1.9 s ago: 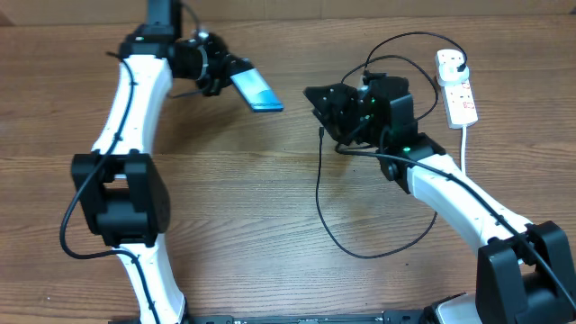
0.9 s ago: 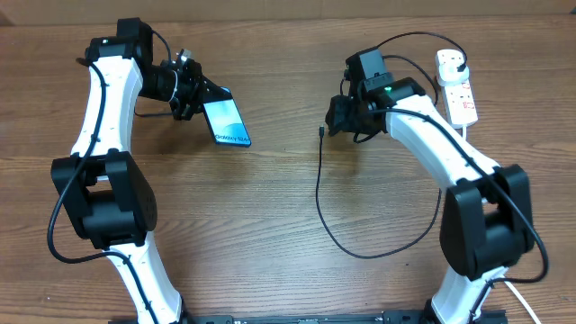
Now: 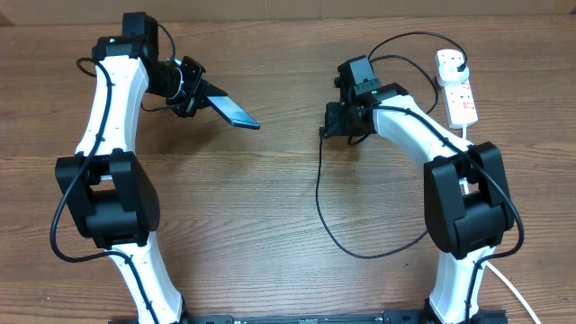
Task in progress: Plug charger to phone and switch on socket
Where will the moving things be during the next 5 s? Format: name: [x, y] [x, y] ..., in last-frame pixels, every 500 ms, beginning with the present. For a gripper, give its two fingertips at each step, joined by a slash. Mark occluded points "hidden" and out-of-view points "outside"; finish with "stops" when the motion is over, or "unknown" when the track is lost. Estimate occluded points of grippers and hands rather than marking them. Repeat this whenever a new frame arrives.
blue-screen smartphone: [232, 111] [220, 107] [208, 106] [208, 109] [208, 111] [206, 111] [208, 93] [210, 86] [210, 84] stops
black charger cable plug: [321, 132] [321, 132] [318, 133] [318, 134] [314, 137] [288, 143] [254, 145] [240, 134] [231, 132] [222, 129] [220, 127]
robot's left gripper: [223, 97]/[223, 96] [207, 94]/[207, 94] [197, 96]/[197, 96] [197, 97]/[197, 97] [197, 100]/[197, 100] [201, 94]/[202, 94] [211, 70]/[211, 70] [214, 58]/[214, 58] stops
robot's right gripper: [329, 126]/[339, 126] [320, 130]/[329, 129] [317, 135]/[324, 135] [317, 135]/[318, 135] [321, 145]/[321, 145] [288, 147]/[288, 147] [255, 158]/[255, 158] [244, 137]/[244, 137] [227, 140]/[227, 140] [224, 135]/[224, 135] [224, 132]/[224, 132]

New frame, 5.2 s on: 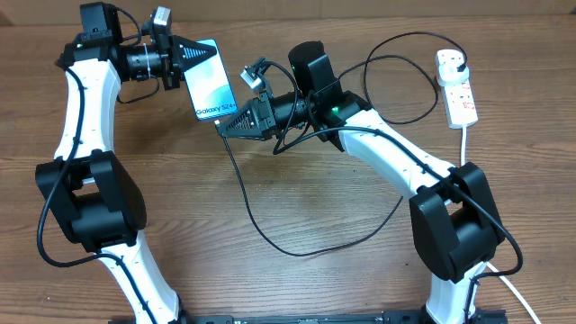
black charger cable plug: [220, 127] [221, 124] [221, 122] [222, 120] [225, 118] [225, 119] [225, 119] [226, 118] [229, 117] stops
robot's right gripper: [223, 132]/[223, 132] [226, 127]/[226, 127] [226, 126]/[226, 126] [226, 124]/[226, 124] [230, 123]/[230, 123] [230, 124]/[230, 124] [229, 124]/[229, 124] [233, 121]/[233, 121] stops

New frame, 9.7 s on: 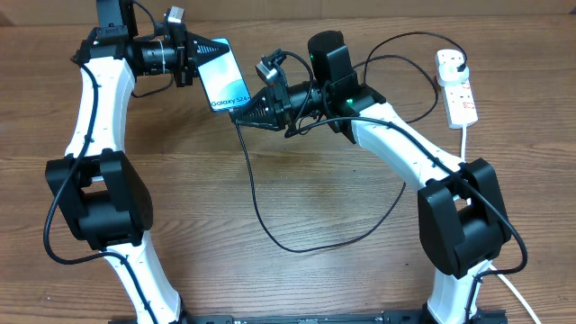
blue-screen smartphone: [222, 76] [222, 76] [222, 76] [221, 77] [219, 78] [219, 78] [216, 79] [215, 82] [214, 86] [213, 90] [213, 92]
black charger cable plug: [233, 115] [233, 116] [233, 116] [233, 116] [232, 117] [232, 118] [233, 116] [259, 139] [287, 150] [299, 155] [297, 157]
robot's left gripper: [227, 51]/[227, 51] [227, 52]/[227, 52] [228, 51]/[228, 51] [226, 51]/[226, 51] [225, 54]/[225, 54] [225, 55]/[225, 54] [219, 57]/[219, 57] [215, 60]/[215, 60] [212, 67]/[212, 67] stops
robot's right gripper: [237, 120]/[237, 120] [237, 120]/[237, 120] [237, 120]/[237, 120] [237, 120]/[237, 120] [237, 119]/[237, 119] [238, 119]/[238, 119] [238, 116]/[238, 116] [255, 140]/[255, 140] [294, 145]/[294, 145] [296, 153]/[303, 153] [295, 162]/[303, 163]

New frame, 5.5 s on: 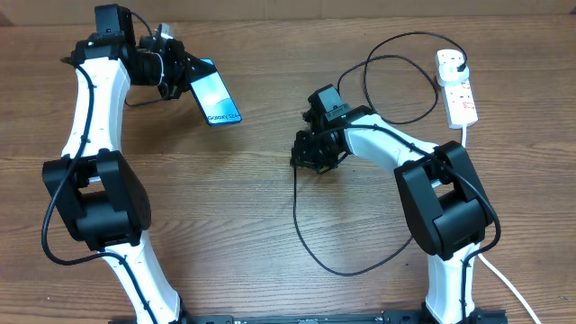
blue-screen smartphone: [213, 93] [217, 87] [222, 77] [229, 70] stops
black charger cable plug: [294, 157] [281, 146] [262, 132] [248, 121] [246, 116] [246, 115] [242, 118] [240, 117] [240, 115] stops
robot's left gripper: [212, 72]/[213, 71] [220, 61]/[220, 61] [221, 47]/[221, 47] [235, 45]/[235, 45] stops
robot's right gripper: [296, 163]/[296, 163] [281, 159]/[281, 159] [262, 139]/[262, 139] [252, 137]/[252, 137] [250, 133]/[250, 133] [250, 132]/[250, 132] [245, 135]/[245, 135] [244, 133]/[244, 133] [244, 131]/[244, 131] [248, 129]/[248, 129] [248, 130]/[248, 130]

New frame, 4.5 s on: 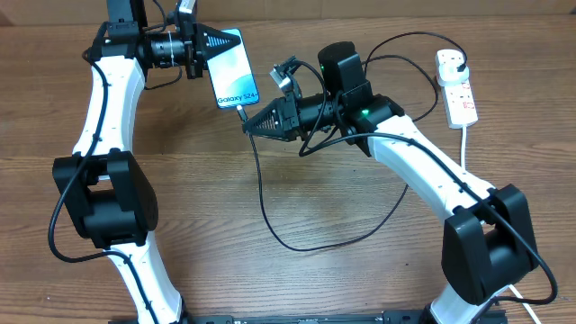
blue-screen smartphone: [231, 68] [231, 68] [233, 69] [236, 70] [238, 71] [239, 74] [240, 76] [240, 86] [239, 98] [246, 118] [256, 140]
black charger cable plug: [242, 113] [242, 113] [244, 113] [245, 114] [246, 116] [247, 119] [247, 123] [246, 132] [245, 142] [248, 159] [253, 177]
robot's left gripper: [239, 43]/[239, 43] [239, 43]/[239, 43] [239, 43]/[239, 43] [244, 44]/[245, 43] [246, 44]/[246, 43] [248, 48]/[248, 47] [251, 49]/[251, 49] [250, 50]/[250, 50] [248, 70]/[248, 70] [262, 107]/[262, 107] [265, 121]/[265, 121]
robot's right gripper: [248, 129]/[248, 129] [248, 130]/[248, 130] [247, 126]/[247, 126] [247, 125]/[247, 125] [246, 126]/[246, 126] [246, 129]/[246, 129] [253, 121]/[255, 123] [259, 118]/[264, 123] [284, 117]/[293, 123] [307, 130]/[324, 134] [314, 133]/[333, 137]

